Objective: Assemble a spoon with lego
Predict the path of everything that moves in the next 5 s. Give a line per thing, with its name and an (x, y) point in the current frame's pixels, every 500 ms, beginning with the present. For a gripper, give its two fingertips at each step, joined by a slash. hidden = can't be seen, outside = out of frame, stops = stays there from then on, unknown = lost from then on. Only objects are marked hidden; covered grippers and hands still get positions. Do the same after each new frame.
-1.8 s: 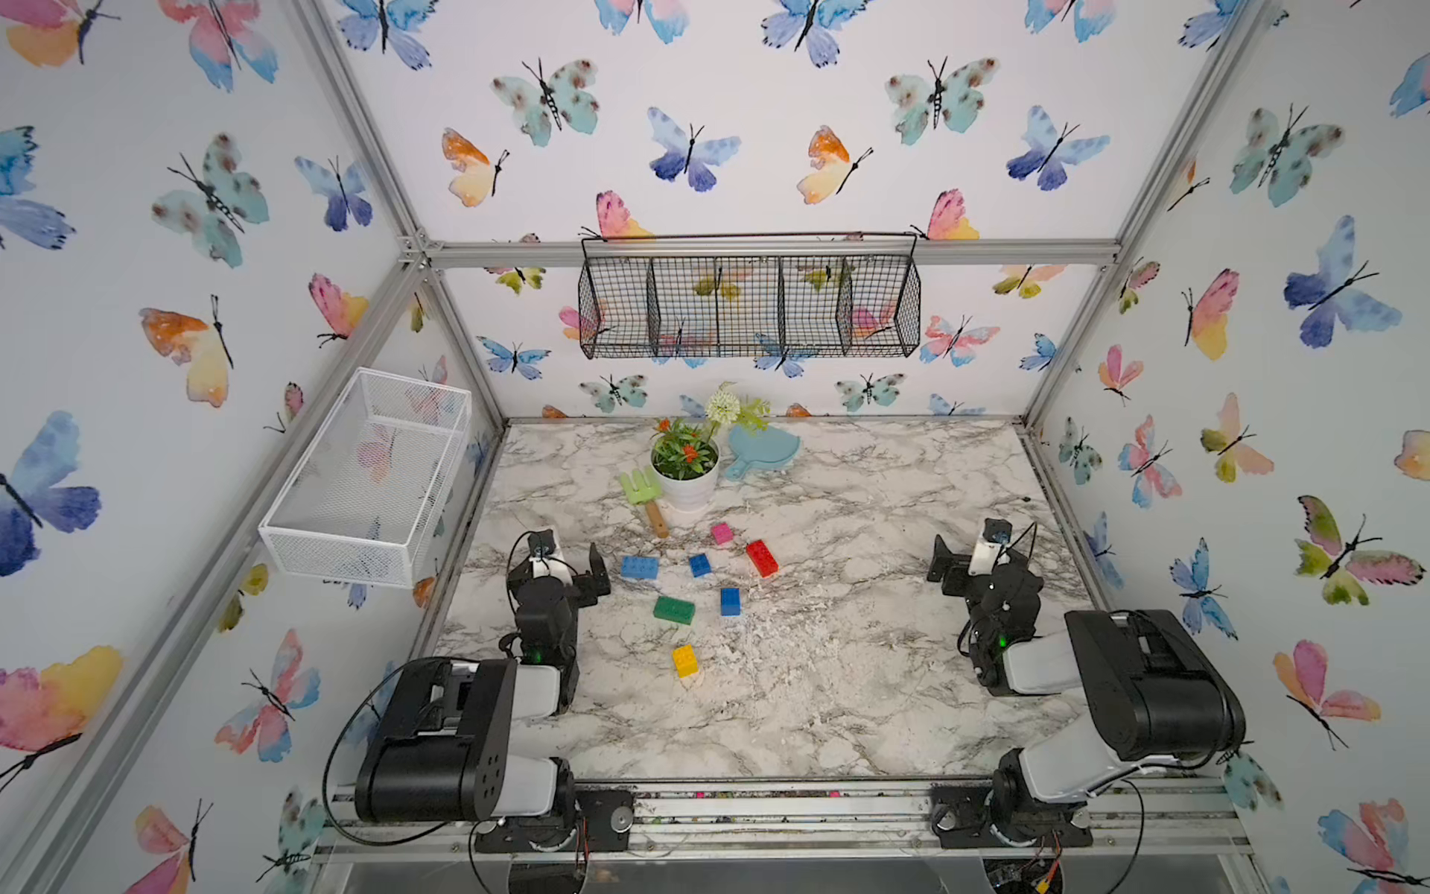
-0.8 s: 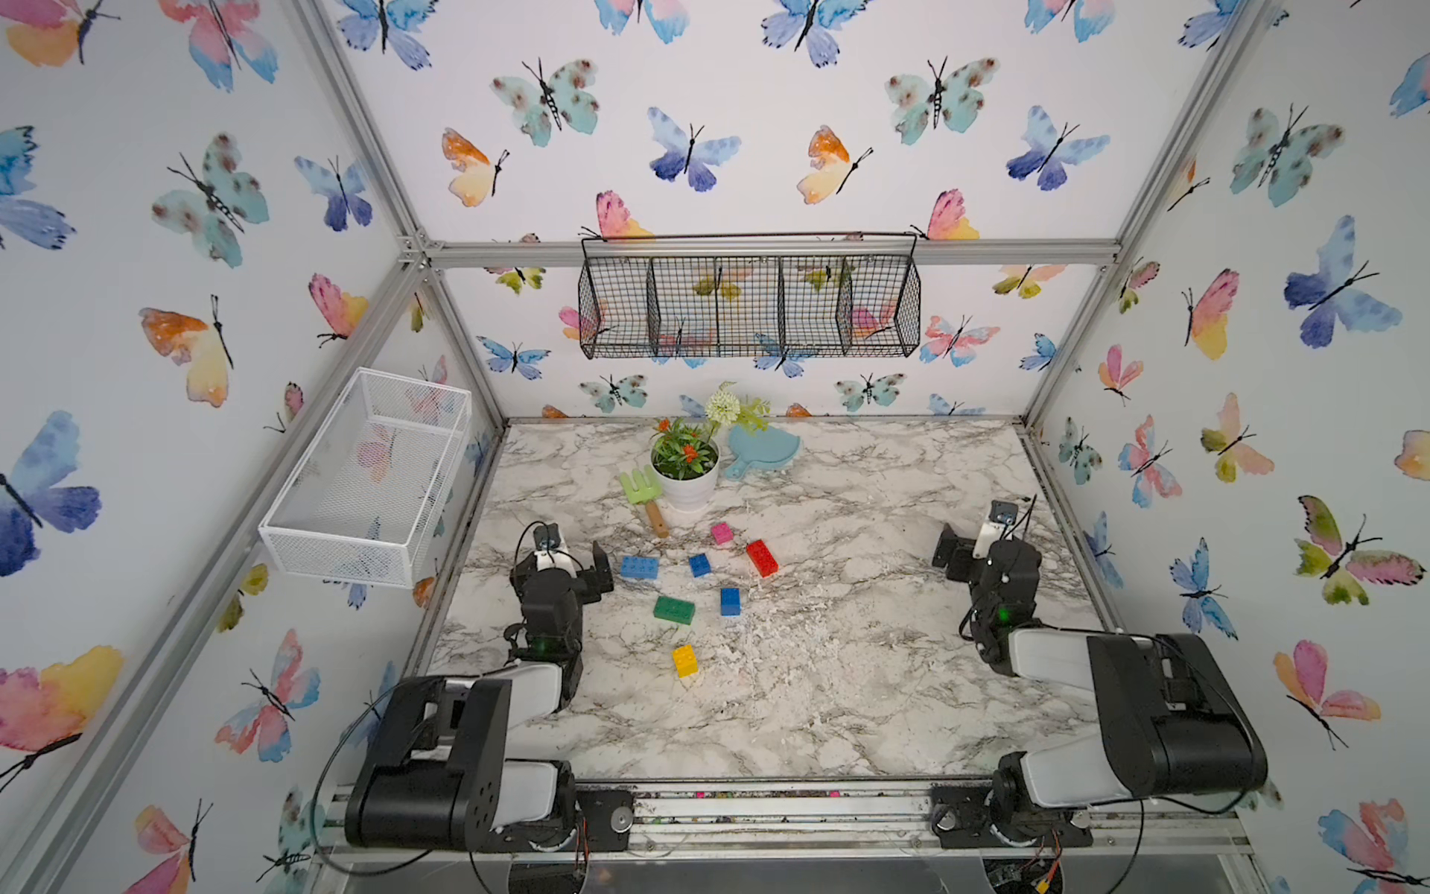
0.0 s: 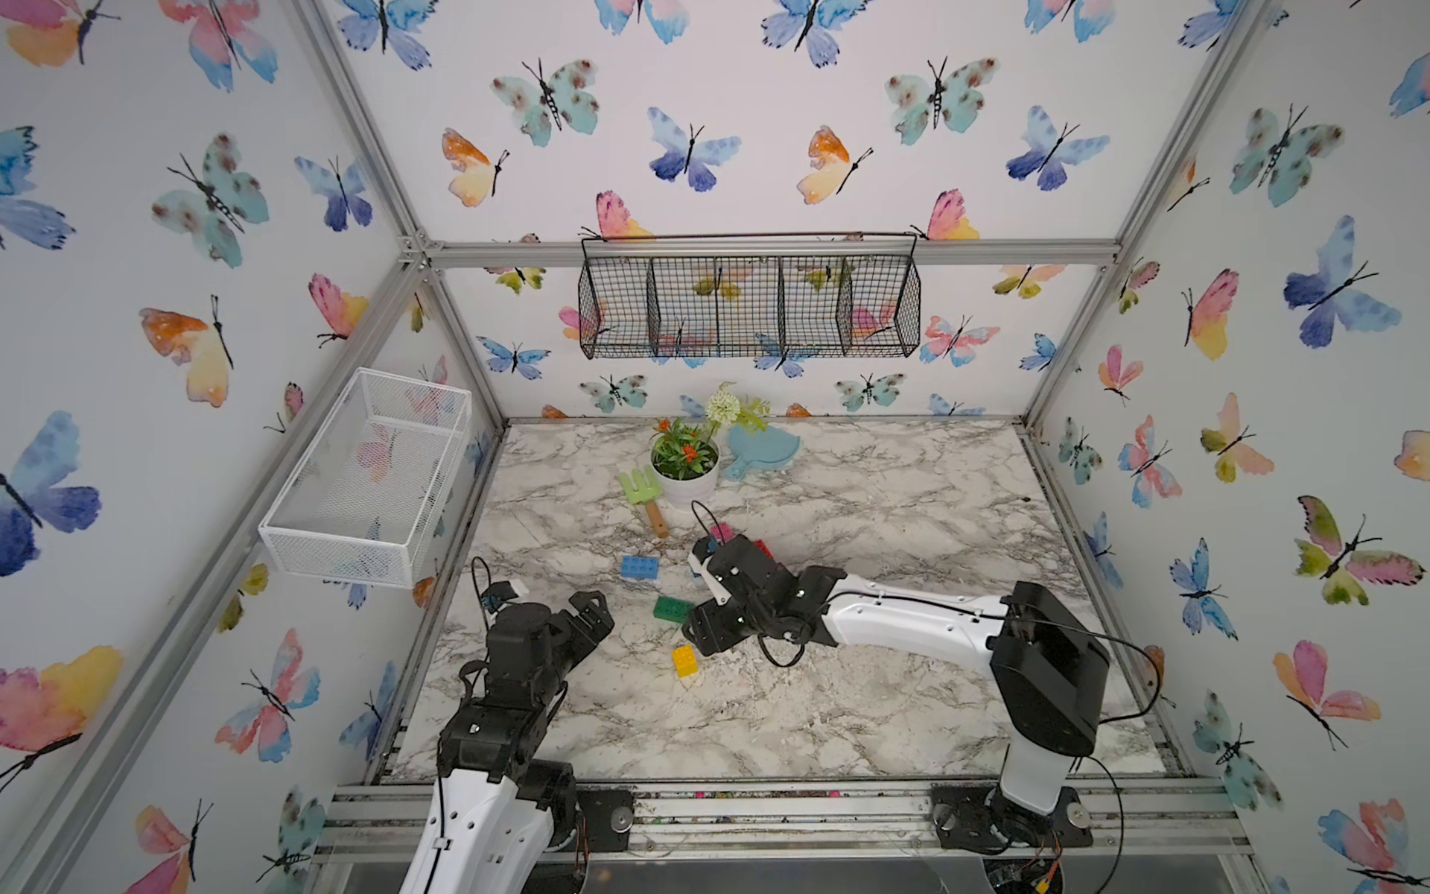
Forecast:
robot's left gripper: (557, 636)/(601, 596) (554, 637)/(596, 597) (554, 638)/(596, 598) (554, 638)/(596, 598) (565, 623)/(608, 590) (625, 612)/(678, 604) (617, 609)/(670, 600) (614, 611)/(667, 602) stops
robot's right gripper: (682, 628)/(715, 611) (672, 652)/(699, 638) (664, 662)/(690, 648) (671, 653)/(687, 645) (693, 598)/(710, 592) (721, 573)/(738, 570) (719, 573)/(737, 572) stops

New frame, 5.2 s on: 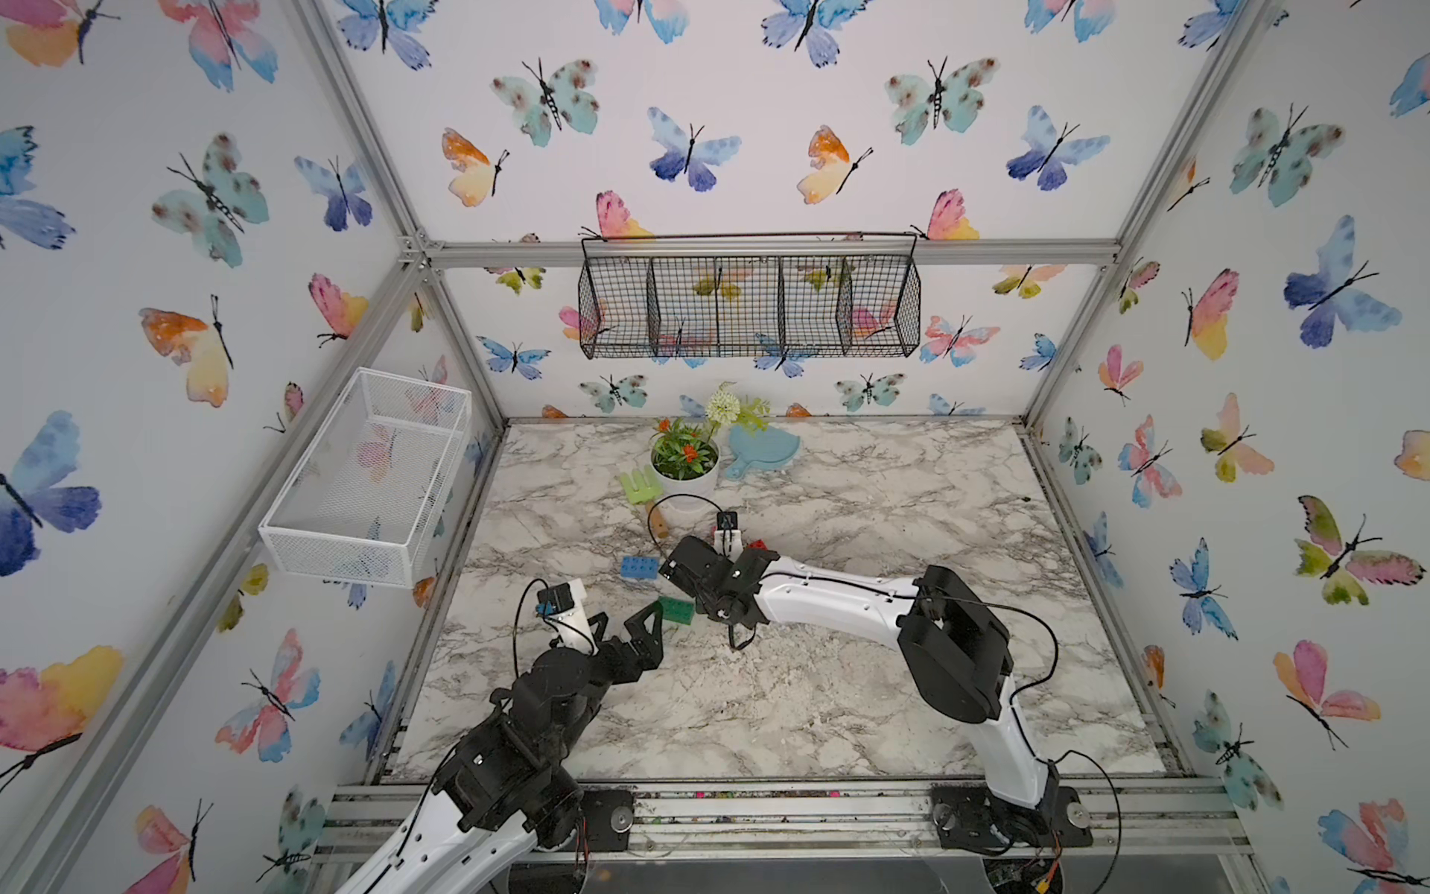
robot's left gripper: (605, 616)/(658, 606) (607, 617)/(659, 605) (609, 614)/(663, 599) (636, 616)/(694, 613) (629, 611)/(686, 616) (650, 604)/(704, 609) (647, 607)/(694, 610) (652, 607)/(690, 609) (657, 608)/(692, 609) (688, 597)/(727, 598) (704, 589)/(742, 587)
robot's right gripper: (717, 582)/(734, 582) (703, 578)/(736, 577) (709, 552)/(767, 550) (769, 542)/(825, 534) (784, 558)/(838, 546) (781, 559)/(834, 547) (779, 561)/(831, 549) (778, 562)/(829, 551) (778, 565)/(827, 553) (789, 567)/(840, 554) (798, 580)/(848, 567)

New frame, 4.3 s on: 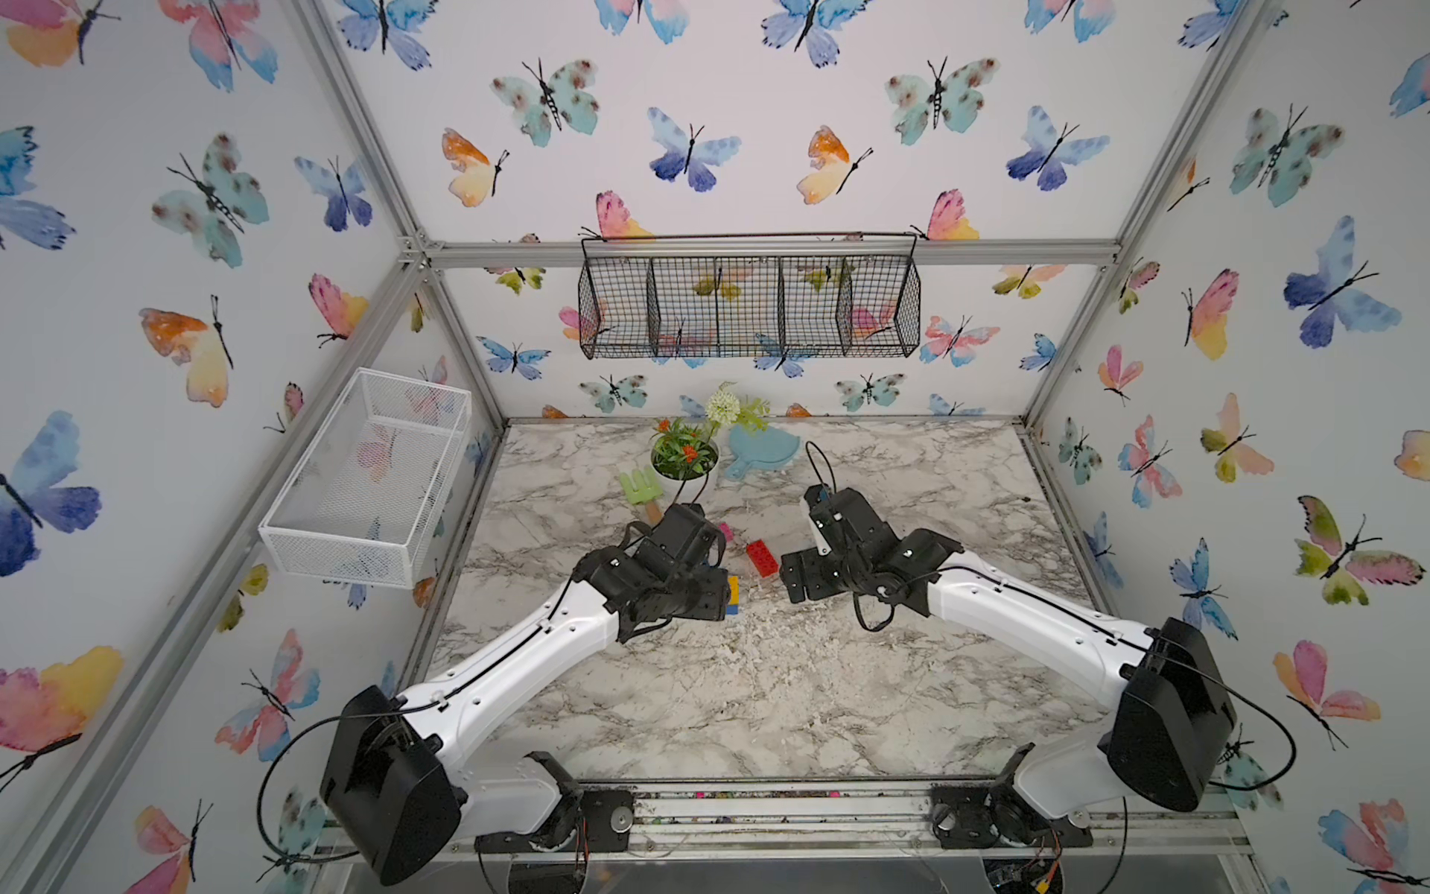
robot's left gripper: (684, 590)/(723, 593) (695, 601)/(734, 600) (707, 588)/(745, 586) (710, 579)/(747, 577) (710, 583)/(747, 581) (712, 583)/(749, 582) (710, 586)/(747, 585) (711, 587)/(748, 586) stops
robot's right gripper: (783, 570)/(833, 557) (795, 572)/(845, 559) (799, 579)/(850, 565) (804, 585)/(854, 570) (806, 587)/(857, 573) stops

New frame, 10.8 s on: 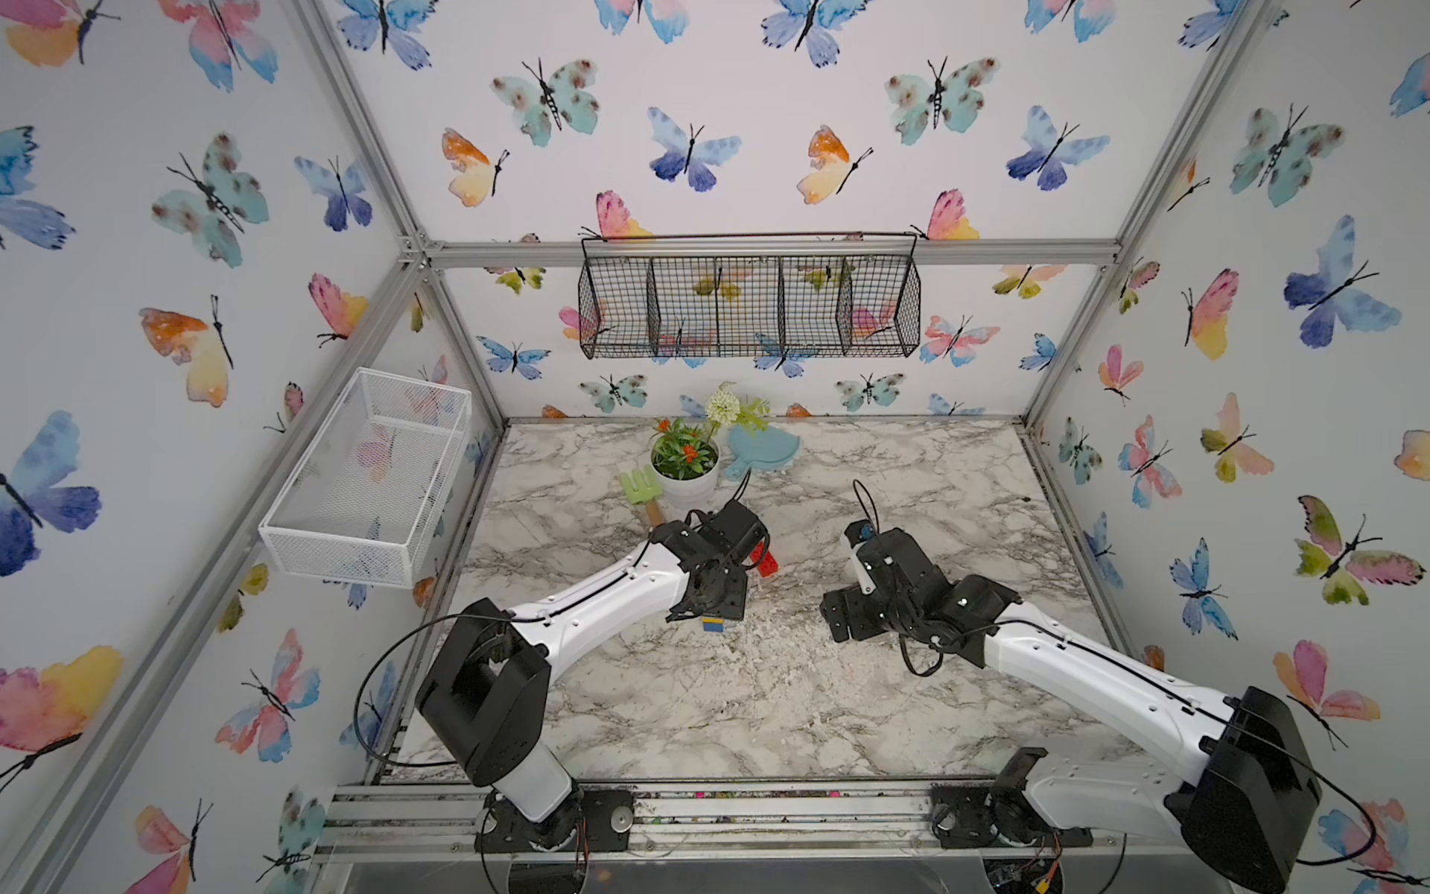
robot's left gripper: (694, 599)/(732, 603) (692, 600)/(730, 604) (692, 602)/(730, 605) (692, 603)/(730, 606) (688, 605)/(726, 608) (688, 605)/(726, 609) (692, 604)/(730, 608) (689, 607)/(735, 612) (678, 594)/(738, 597) (597, 560)/(655, 553) (605, 571)/(657, 571)

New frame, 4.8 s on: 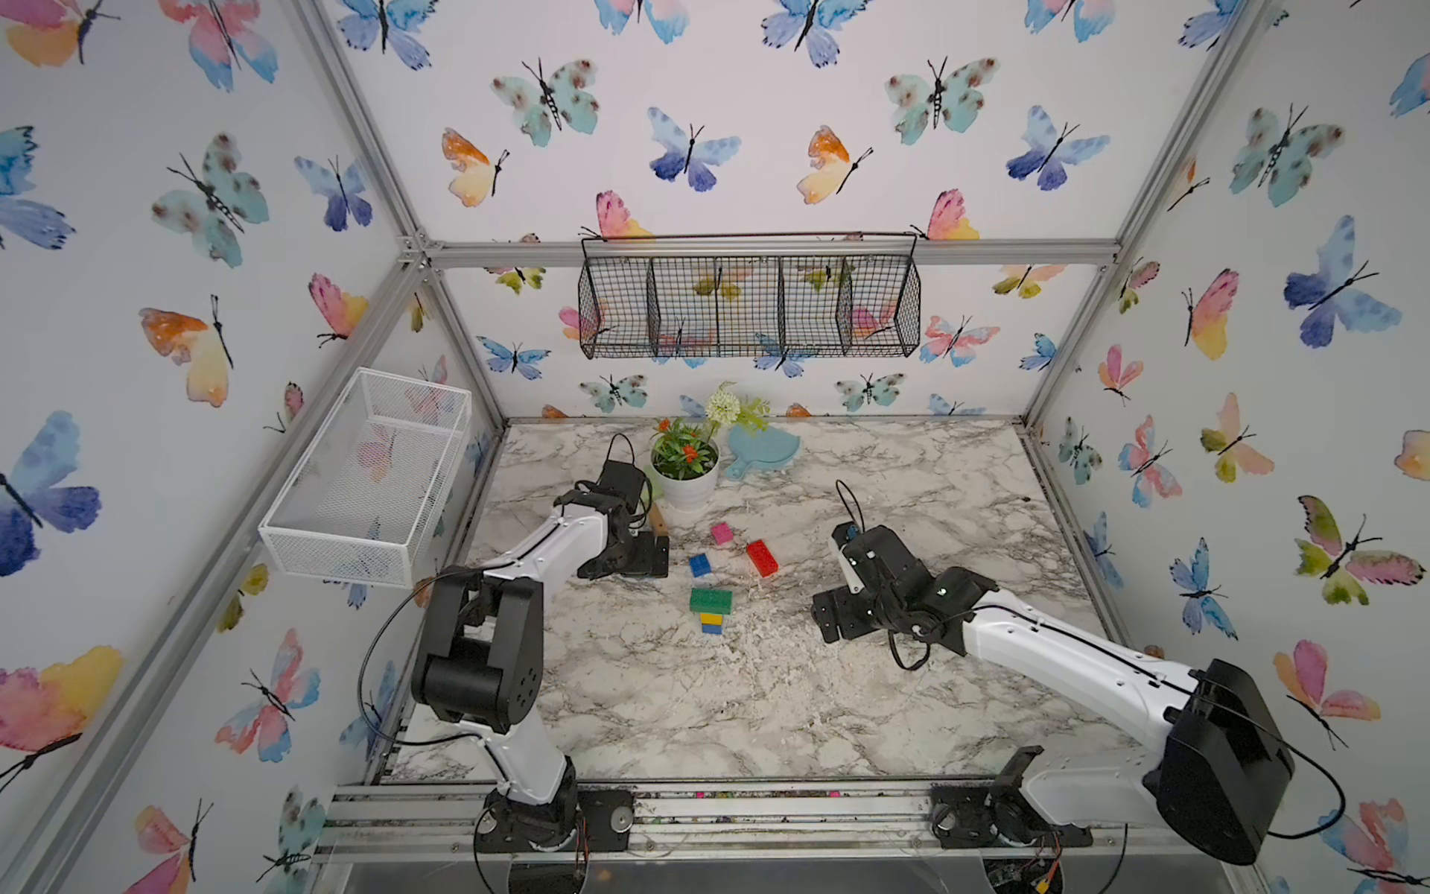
robot's left gripper: (604, 568)/(659, 568) (608, 567)/(657, 568) (615, 568)/(657, 568) (621, 569)/(654, 569) (623, 555)/(659, 555) (669, 606)/(707, 609) (680, 596)/(718, 597) stops
robot's right gripper: (814, 609)/(863, 593) (811, 612)/(859, 596) (810, 612)/(858, 597) (810, 614)/(858, 598) (809, 622)/(856, 604) (813, 629)/(858, 610) (812, 644)/(855, 622) stops

